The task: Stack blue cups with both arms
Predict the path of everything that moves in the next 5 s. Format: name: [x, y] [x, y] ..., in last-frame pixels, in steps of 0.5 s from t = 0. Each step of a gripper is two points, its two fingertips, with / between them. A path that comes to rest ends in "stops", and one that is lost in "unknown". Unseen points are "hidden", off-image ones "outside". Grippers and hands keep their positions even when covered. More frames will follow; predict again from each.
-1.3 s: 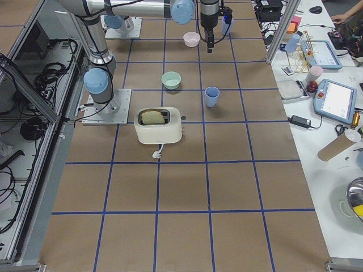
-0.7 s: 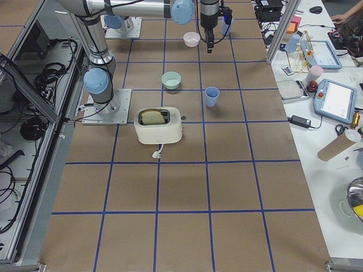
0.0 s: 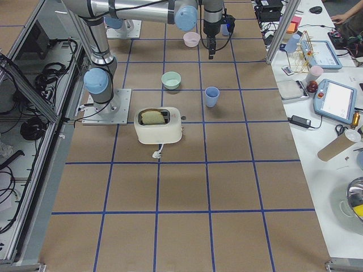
blue cup: [212, 97] [212, 97] [212, 97] [212, 97] [211, 97] [211, 97] [211, 97] [213, 96] [215, 87] [217, 65] [219, 44]
blue cup: [226, 27] hidden hidden hidden [227, 28] hidden hidden hidden hidden hidden [217, 57]
left gripper: [211, 59]/[211, 56] [215, 74]/[215, 70] [217, 86]/[217, 82] [218, 98]/[219, 94] [219, 106]/[219, 102] [217, 106]/[217, 102] [214, 106]/[214, 102] [213, 103]/[214, 100] [217, 91]/[217, 89] [218, 69]/[218, 67] [218, 47]/[218, 44]
right gripper: outside [229, 26]/[229, 23] [229, 26]/[229, 24] [229, 27]/[229, 24] [228, 31]/[228, 28] [222, 45]/[222, 43] [219, 52]/[219, 48] [215, 40]/[215, 37] [211, 22]/[211, 19] outside outside

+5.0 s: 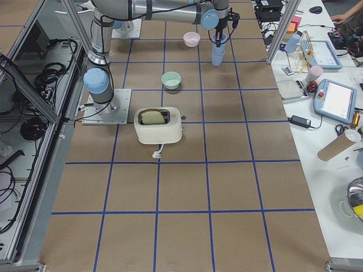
left gripper: [218, 47]/[218, 44] [219, 46]/[219, 44] [220, 46]/[220, 43] [220, 46]/[220, 43] [221, 49]/[221, 46] [226, 52]/[226, 49] [230, 56]/[231, 52] [212, 56]/[212, 52] [210, 54]/[210, 50] [211, 52]/[211, 48] [211, 50]/[211, 46]

